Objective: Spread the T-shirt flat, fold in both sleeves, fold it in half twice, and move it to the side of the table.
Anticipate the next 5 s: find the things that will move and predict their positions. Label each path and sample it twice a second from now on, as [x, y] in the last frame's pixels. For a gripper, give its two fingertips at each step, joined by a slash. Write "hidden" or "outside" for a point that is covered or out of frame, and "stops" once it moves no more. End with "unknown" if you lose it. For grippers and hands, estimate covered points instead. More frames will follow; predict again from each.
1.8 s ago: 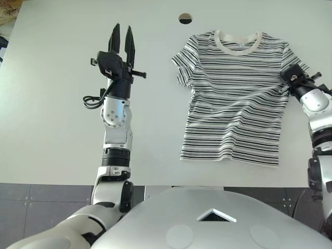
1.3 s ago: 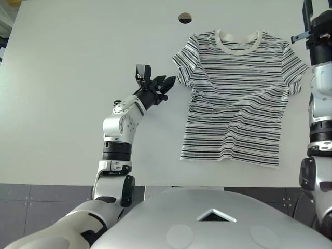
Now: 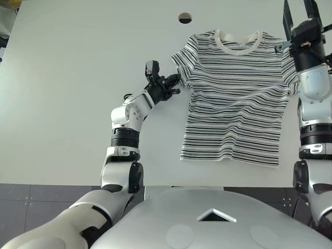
black and white striped T-shirt: [237, 95] [224, 94] [220, 95] [224, 95] stops
left gripper: [179, 75]/[181, 77] [172, 71]/[174, 73] [187, 73]/[188, 74] [199, 67]/[201, 69] [204, 61]/[207, 64] [181, 56]/[186, 60] [159, 50]/[166, 56] [166, 48]/[175, 54] [194, 47]/[203, 51] outside outside
right gripper: [285, 0]/[306, 0] [280, 1]/[299, 0] [277, 3]/[295, 0] [276, 5]/[292, 0] [274, 6]/[290, 0] [273, 7]/[288, 0] [272, 8]/[287, 0] [271, 10]/[286, 1] [270, 11]/[284, 1] [288, 27]/[301, 21] [283, 61]/[289, 56]

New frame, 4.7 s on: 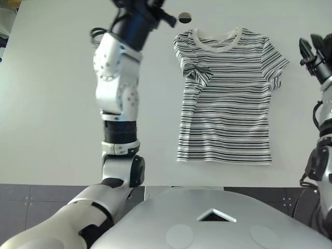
black and white striped T-shirt: [226, 96] [226, 96] [226, 96] [227, 96] [223, 97] [222, 98] [222, 99] [222, 100] [222, 100] [222, 100] [221, 103]
left gripper: outside outside outside outside outside outside outside [172, 139]/[167, 151] [182, 142]/[177, 154] [189, 146]/[185, 154] [185, 152]/[184, 155]
right gripper: [301, 38]/[312, 34] [271, 76]/[274, 70] [272, 75]/[275, 71] [279, 66]/[281, 62] [255, 64]/[257, 61] [240, 64]/[243, 60] [252, 99]/[253, 92] [269, 143]/[269, 132] [266, 154]/[263, 143] [261, 155]/[257, 148] [262, 155]/[260, 152]

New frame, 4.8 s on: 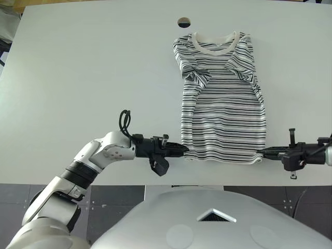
black and white striped T-shirt: [222, 100] [219, 108] [217, 115] [214, 104] [212, 89] [210, 83] [209, 83] [206, 82] [201, 85] [199, 99] [199, 99]
left gripper: [189, 149]/[187, 152] [180, 156]/[179, 159] [172, 163]/[171, 165] [171, 103]/[170, 106] [163, 62]/[164, 64] [150, 48]/[155, 52] [166, 54]/[172, 62] [181, 65]/[184, 72] [181, 74]/[183, 77] [176, 68]/[178, 74] [161, 82]/[162, 96]
right gripper: [260, 154]/[257, 151] [266, 157]/[264, 154] [273, 159]/[272, 156] [273, 116]/[273, 112] [263, 73]/[264, 69] [258, 52]/[264, 46] [244, 48]/[250, 38] [230, 69]/[231, 59] [218, 103]/[215, 95] [214, 116]/[213, 104] [237, 122]/[240, 104]

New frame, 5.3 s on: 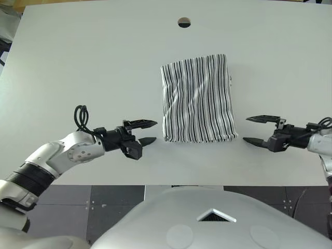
black and white striped T-shirt: [199, 99] [198, 100] [198, 100] [199, 108] [194, 130] [194, 114] [192, 110] [189, 106] [215, 104] [318, 94] [321, 94]
left gripper: [158, 122]/[157, 138] [168, 126]/[165, 140] [179, 130]/[173, 142] [177, 139]/[173, 142] [167, 154]/[168, 164] [165, 107]/[166, 115] [161, 94]/[163, 101] [147, 67]/[153, 73] [130, 49]/[139, 53] [141, 49]/[150, 53] outside
right gripper: [243, 138]/[246, 119] [235, 138]/[234, 125] [228, 138]/[223, 130] [230, 146]/[228, 142] [241, 157]/[241, 149] [230, 105]/[229, 98] [221, 91]/[220, 85] [216, 81]/[222, 70] [210, 105]/[210, 93] [307, 80]/[310, 71] [252, 23]/[267, 20]

